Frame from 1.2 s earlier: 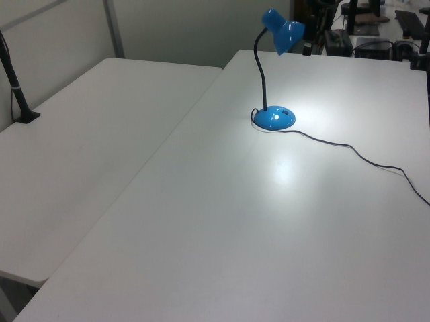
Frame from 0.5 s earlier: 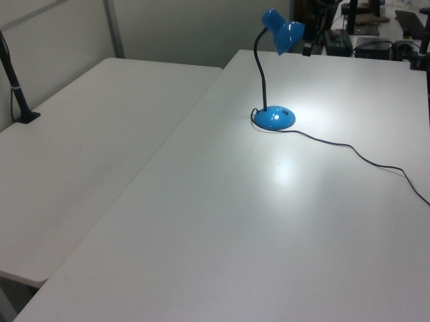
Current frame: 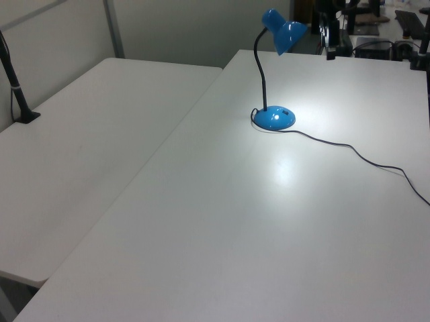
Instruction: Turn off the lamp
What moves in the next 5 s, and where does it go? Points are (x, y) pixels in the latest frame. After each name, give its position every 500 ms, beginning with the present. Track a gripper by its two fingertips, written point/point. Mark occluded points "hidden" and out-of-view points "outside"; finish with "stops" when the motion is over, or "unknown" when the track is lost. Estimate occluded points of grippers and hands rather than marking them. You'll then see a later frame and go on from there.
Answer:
gripper: (326, 47)/(332, 59) (337, 62)/(341, 69) (322, 100)/(323, 100) (302, 106)/(302, 106) (293, 108)/(293, 108) (286, 106)/(286, 106) (285, 108)/(285, 108) (286, 108)/(286, 108) (287, 110)/(287, 110) stops

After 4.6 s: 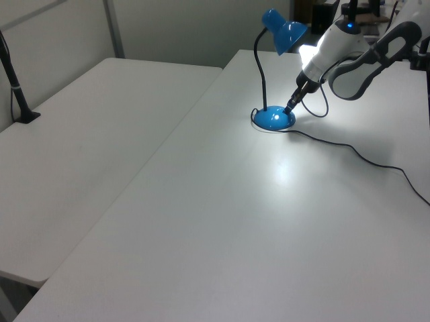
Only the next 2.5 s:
gripper: (288, 111)/(287, 111) (288, 112)/(288, 112) (305, 115)/(305, 115) (332, 83)/(328, 91) (325, 47)/(318, 58) (317, 43)/(309, 52)

